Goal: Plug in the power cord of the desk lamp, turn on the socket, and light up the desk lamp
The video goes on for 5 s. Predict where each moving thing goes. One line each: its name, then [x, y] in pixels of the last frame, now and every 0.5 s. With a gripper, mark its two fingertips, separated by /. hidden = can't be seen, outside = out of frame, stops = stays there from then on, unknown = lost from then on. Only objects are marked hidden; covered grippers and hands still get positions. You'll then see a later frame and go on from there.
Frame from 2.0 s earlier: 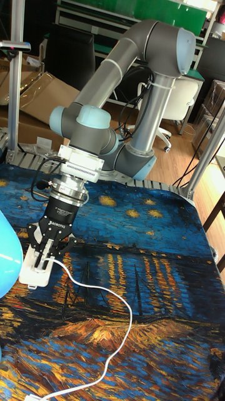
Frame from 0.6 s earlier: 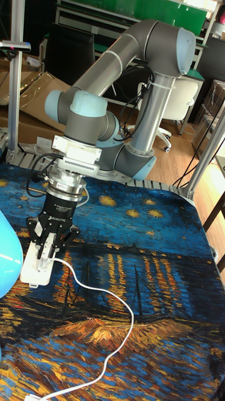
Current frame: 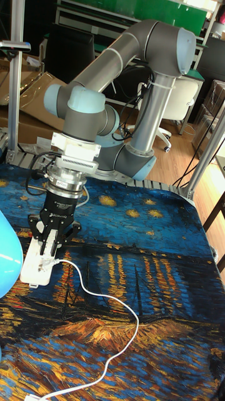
black two-finger gripper: [42, 254]/[52, 256] [48, 256]/[59, 257] [55, 257]/[65, 258] [54, 255]/[64, 258] [51, 253]/[60, 258] [47, 251]/[57, 258] [51, 260]/[62, 265] [54, 267]/[65, 271] [53, 268]/[64, 273] [52, 269]/[63, 274] [51, 270]/[63, 276]

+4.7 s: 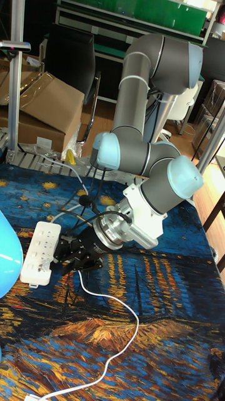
black two-finger gripper: [51, 269]/[63, 274] [51, 270]/[62, 276] [51, 271]/[62, 277] [51, 271]/[62, 277] [51, 271]/[62, 277] [51, 274]/[62, 280] [50, 278]/[62, 283] [50, 280]/[62, 285] [49, 275]/[60, 280] [48, 271]/[58, 276] [47, 268]/[57, 273]

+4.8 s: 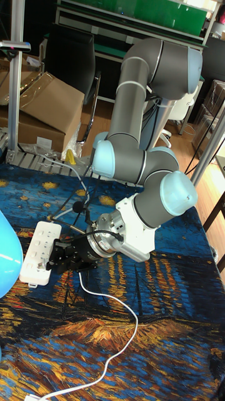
white power plug: [47, 264] [47, 264] [47, 264] [47, 263] [47, 263] [47, 263] [47, 262] [47, 261] [46, 260] stops
black two-finger gripper: [47, 269]/[57, 273] [46, 268]/[56, 272] [45, 267]/[54, 271] [45, 266]/[54, 270] [45, 265]/[54, 270] [45, 264]/[53, 269] [45, 263]/[52, 267] [45, 261]/[50, 264] [46, 259]/[50, 262] [47, 259]/[51, 262] [49, 260]/[54, 264]

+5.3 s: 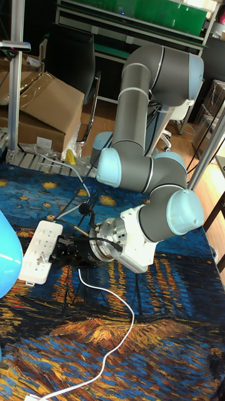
white power plug: [46, 258] [46, 258] [44, 256] [42, 254] stops
black two-finger gripper: [50, 260]/[56, 265] [49, 257]/[55, 262] [46, 254]/[53, 259] [45, 253]/[52, 259] [52, 260]/[58, 266] [58, 263]/[65, 268] [65, 258]/[73, 262] [65, 257]/[73, 261] [64, 256]/[72, 259] [66, 259]/[71, 259] [68, 261]/[72, 260]

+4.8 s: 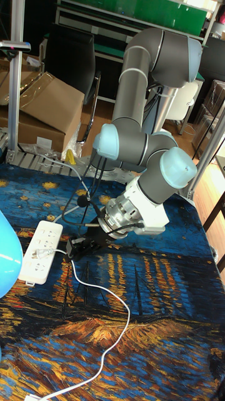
white power plug: [42, 253] [44, 253] [46, 253] [49, 253] stops
black two-finger gripper: [66, 260]/[71, 259] [69, 262]/[73, 261] [72, 265]/[75, 262] [75, 267]/[77, 264] [75, 268]/[77, 264] [74, 268]/[77, 264] [73, 264]/[76, 262] [72, 261]/[76, 260] [70, 259]/[76, 259] [68, 257]/[76, 259] [66, 254]/[76, 259]

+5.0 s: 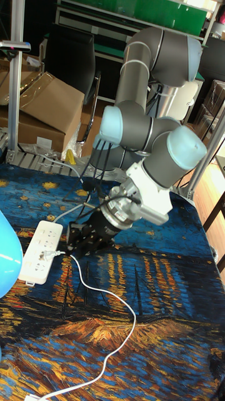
black two-finger gripper: [66, 254]/[76, 259] [59, 259]/[69, 263] [52, 263]/[61, 268] [49, 264]/[58, 269] [48, 261]/[56, 267] [46, 258]/[55, 266] [42, 260]/[51, 268] [36, 264]/[46, 271] [37, 264]/[46, 271] [42, 263]/[51, 270] [47, 262]/[55, 269]

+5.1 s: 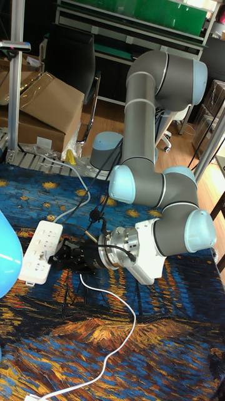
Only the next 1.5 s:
black two-finger gripper: [49, 262]/[56, 269] [49, 260]/[56, 267] [49, 257]/[55, 264] [49, 255]/[55, 262]

